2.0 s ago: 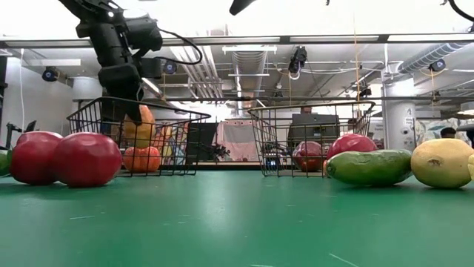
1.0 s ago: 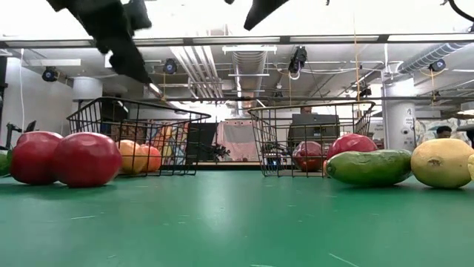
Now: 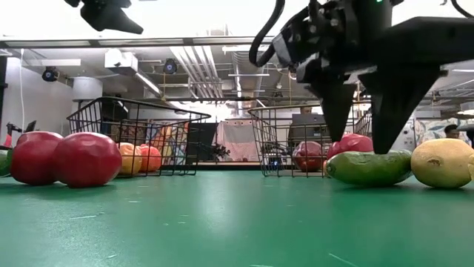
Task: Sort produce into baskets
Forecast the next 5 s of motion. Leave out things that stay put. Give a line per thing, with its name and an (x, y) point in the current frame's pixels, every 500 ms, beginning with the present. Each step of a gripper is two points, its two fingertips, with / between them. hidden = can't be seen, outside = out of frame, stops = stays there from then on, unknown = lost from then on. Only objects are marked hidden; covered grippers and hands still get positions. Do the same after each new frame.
green cucumber: (370, 168) (370, 168) (373, 168) (308, 124) (164, 27) (150, 8) (137, 10) (130, 15) (144, 40) (139, 98) (139, 108)
left gripper: (142, 30)/(139, 33) (145, 36)/(142, 39) (147, 41)/(144, 43) (152, 43)/(148, 45) (157, 12)/(154, 19) (164, 16)/(159, 25) (173, 4)/(160, 12) (164, 9)/(151, 16) (150, 56)/(145, 55) (139, 106)/(138, 105) (138, 119)/(136, 117)
right gripper: (336, 141)/(381, 154) (336, 157)/(375, 171) (341, 169)/(358, 183) (268, 95)/(268, 107) (157, 0)/(167, 0) outside outside outside (224, 0)/(225, 4) (230, 15)/(232, 19) (230, 16)/(232, 19)

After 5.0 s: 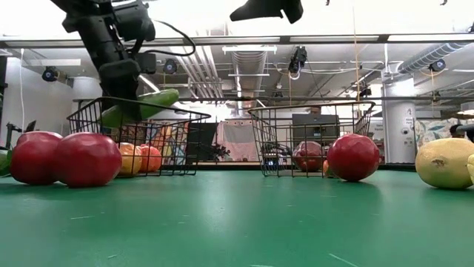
green cucumber: (139, 108) (144, 112) (144, 115) (144, 130) (143, 131) (141, 123) stops
left gripper: (138, 119)/(136, 117) (144, 125)/(140, 122) (145, 127)/(141, 124) (139, 142)/(136, 138) (140, 140)/(136, 136) (138, 134)/(134, 130) stops

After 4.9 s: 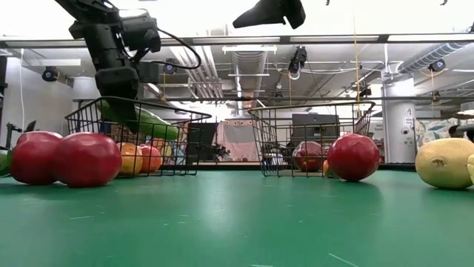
green cucumber: (139, 122) (141, 133) (147, 152) (147, 163) stops
yellow lemon: (447, 163) (447, 163) (447, 163) (447, 163) (447, 163) (447, 163) (447, 163) (447, 163) (447, 163) (442, 159) (417, 139)
left gripper: (136, 133)/(134, 129) (133, 134)/(136, 132) (139, 110)/(142, 109) (142, 62)/(143, 47) (147, 28)/(134, 0) (147, 30)/(135, 3) (148, 33)/(136, 5) (148, 34)/(137, 6) (149, 33)/(139, 4) stops
right gripper: (233, 23)/(235, 26) (233, 23)/(235, 26) (233, 23)/(235, 26) (235, 26)/(242, 36) (264, 41)/(294, 78) (321, 66)/(350, 89) (379, 90)/(407, 100) (426, 115)/(455, 113) (437, 138)/(465, 135) (439, 152)/(468, 149) (410, 128)/(438, 128)

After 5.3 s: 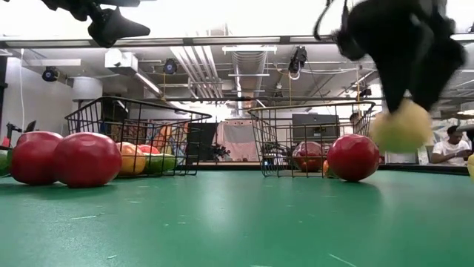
yellow lemon: (401, 127) (281, 62) (309, 107) (323, 130) (318, 134) (313, 134) (312, 134) (334, 158) stops
left gripper: (150, 31)/(140, 2) (150, 31)/(140, 2) (150, 31)/(140, 2) (150, 31)/(140, 2) (150, 31)/(140, 2) (150, 31)/(140, 2) (150, 31)/(140, 2) (150, 31)/(140, 2) (149, 31)/(138, 2) (135, 29)/(116, 0) (81, 36)/(48, 0)
right gripper: (393, 113)/(420, 116) (273, 46)/(300, 65) (301, 101)/(321, 100) (316, 127)/(333, 120) (310, 131)/(328, 124) (304, 131)/(324, 124) (302, 131)/(322, 124) (298, 116)/(320, 114) (292, 64)/(313, 71) (279, 12)/(294, 29) (277, 11)/(289, 27)

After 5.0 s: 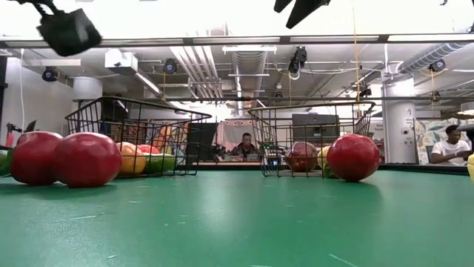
red tomato: (87, 159) (87, 159) (87, 159) (87, 159) (76, 159) (71, 153) (87, 121) (152, 16) hidden hidden hidden
left gripper: (81, 36)/(48, 0) (69, 77)/(22, 48) (90, 113)/(31, 114) (98, 117)/(28, 125) (100, 145)/(39, 158) (105, 162)/(51, 179) (119, 131)/(70, 145) (161, 46)/(142, 10) outside outside outside
right gripper: (277, 11)/(289, 27) (276, 10)/(288, 26) (275, 9)/(287, 26) (274, 8)/(287, 26) (274, 8)/(287, 26) (274, 8)/(287, 26) (273, 9)/(286, 26) (264, 14)/(278, 28) outside outside outside

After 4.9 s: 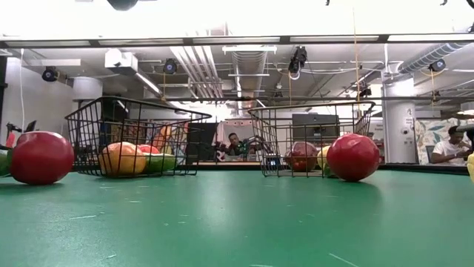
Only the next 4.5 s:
red tomato: hidden hidden hidden hidden hidden (296, 93) (298, 123) (293, 140) (290, 156) (290, 158)
left gripper: outside outside outside outside outside (145, 4)/(133, 0) (146, 7)/(133, 0) (147, 7)/(133, 0) (146, 14)/(131, 0) (145, 29)/(124, 0)
right gripper: outside outside outside outside outside (285, 98)/(304, 88) (286, 128)/(306, 119) (281, 134)/(301, 130) (273, 114)/(294, 118) (260, 69)/(281, 79)

